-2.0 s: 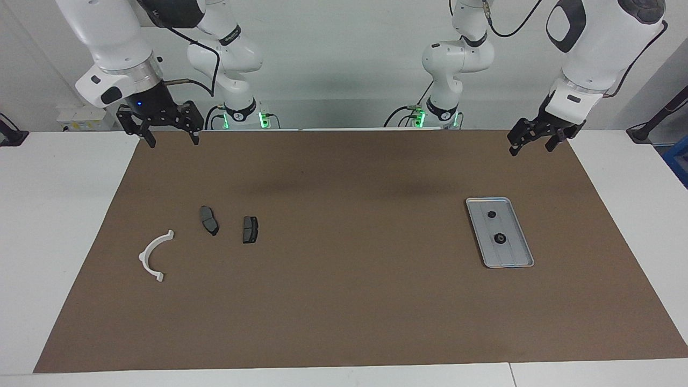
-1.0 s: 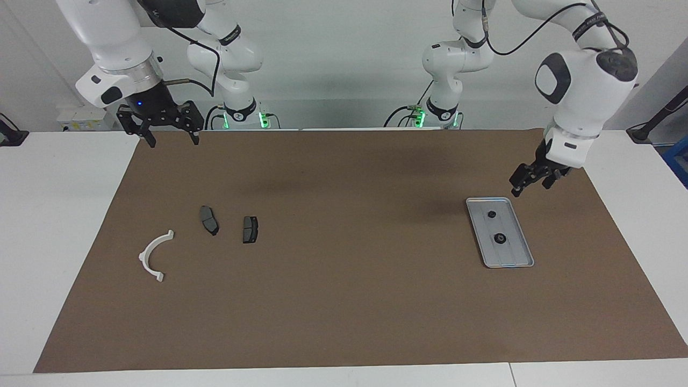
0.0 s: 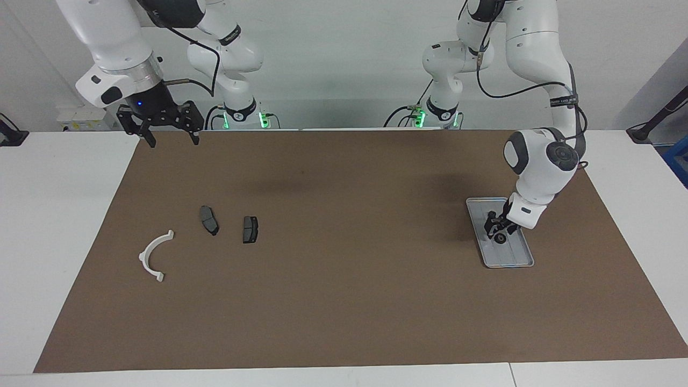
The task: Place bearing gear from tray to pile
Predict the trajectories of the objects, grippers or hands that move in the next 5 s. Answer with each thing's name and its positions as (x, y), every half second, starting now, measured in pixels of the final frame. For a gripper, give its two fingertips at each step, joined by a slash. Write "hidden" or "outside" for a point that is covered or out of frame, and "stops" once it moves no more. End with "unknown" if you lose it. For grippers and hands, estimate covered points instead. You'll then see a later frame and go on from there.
larger black bearing gear: (500, 238) (500, 238) (497, 236) (460, 230) (391, 224) (363, 226) stops
robot's left gripper: (491, 238)/(510, 233) (492, 240)/(508, 236) (495, 240)/(505, 238) (465, 236)/(474, 231) (378, 228)/(387, 223) (358, 230)/(367, 226) (359, 230)/(369, 224) (400, 217)/(424, 204) (486, 206)/(510, 201) (490, 221)/(506, 218) (486, 219)/(503, 217)
robot's right gripper: (155, 145)/(195, 142) (154, 145)/(194, 142) (155, 146)/(195, 142) (173, 170)/(211, 166) (186, 190)/(222, 186) (187, 193)/(223, 189) (187, 193)/(223, 189) (200, 192)/(235, 189) (272, 191)/(304, 194) (316, 205)/(346, 211) (345, 227)/(372, 236)

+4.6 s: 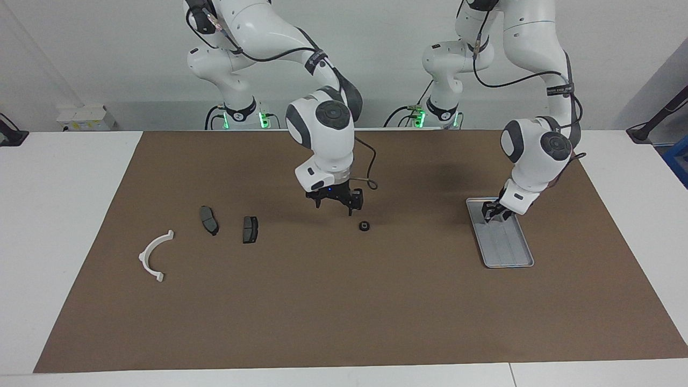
larger black bearing gear: (364, 226) (364, 226) (364, 226) (364, 226) (364, 226) (365, 226) (367, 227) (297, 230) (212, 234) (196, 269) (202, 283)
smaller black bearing gear: (491, 214) (491, 214) (491, 214) (492, 214) (502, 210) (500, 209) (498, 209) (442, 214) (374, 222) (358, 231) (361, 229)
robot's left gripper: (489, 221)/(505, 219) (486, 219)/(502, 216) (486, 218)/(499, 215) (490, 217)/(497, 216) (503, 212)/(510, 210) (500, 211)/(507, 209) (498, 211)/(505, 209) (488, 213)/(494, 210) (384, 221)/(390, 217) (357, 235)/(362, 232) (358, 233)/(367, 228)
robot's right gripper: (320, 207)/(350, 214) (346, 228)/(374, 237) (357, 227)/(382, 236) (355, 227)/(380, 236) (356, 226)/(378, 234) (359, 227)/(376, 233) (362, 229)/(372, 232) (321, 226)/(333, 228) (208, 230)/(222, 227) (192, 272)/(205, 269) (195, 286)/(208, 283)

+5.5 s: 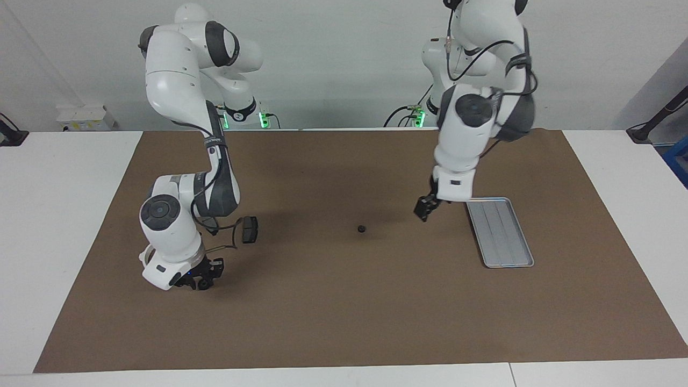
smaller black bearing gear: (361, 229) (361, 229) (361, 229) (361, 229) (361, 229) (361, 229) (361, 229) (361, 229) (357, 226) (282, 251) (248, 270)
robot's left gripper: (427, 219)/(450, 202) (516, 169)/(542, 156) (522, 159)/(551, 149) (522, 162)/(552, 153) (533, 139)/(566, 131) (530, 140)/(564, 135) stops
robot's right gripper: (195, 287)/(210, 283) (202, 269)/(236, 265) (302, 219)/(333, 226) (351, 208)/(380, 217) (350, 225)/(377, 233) (345, 228)/(370, 236) (348, 227)/(370, 234) (355, 229)/(362, 232) (350, 227)/(357, 229) (265, 252)/(274, 251) (249, 274)/(257, 273)

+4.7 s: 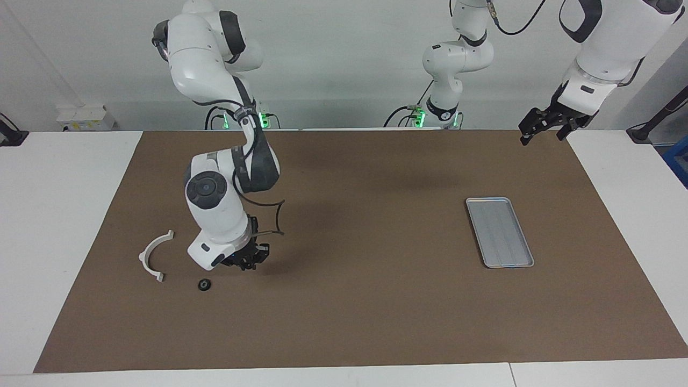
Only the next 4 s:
robot's right gripper: (245, 268)/(253, 267) (248, 276)/(256, 275) (247, 277)/(257, 276) (228, 279)/(259, 275) (217, 279)/(249, 276) (187, 249)/(224, 245) (154, 174)/(195, 170) (145, 141)/(187, 137) (148, 139)/(188, 135)

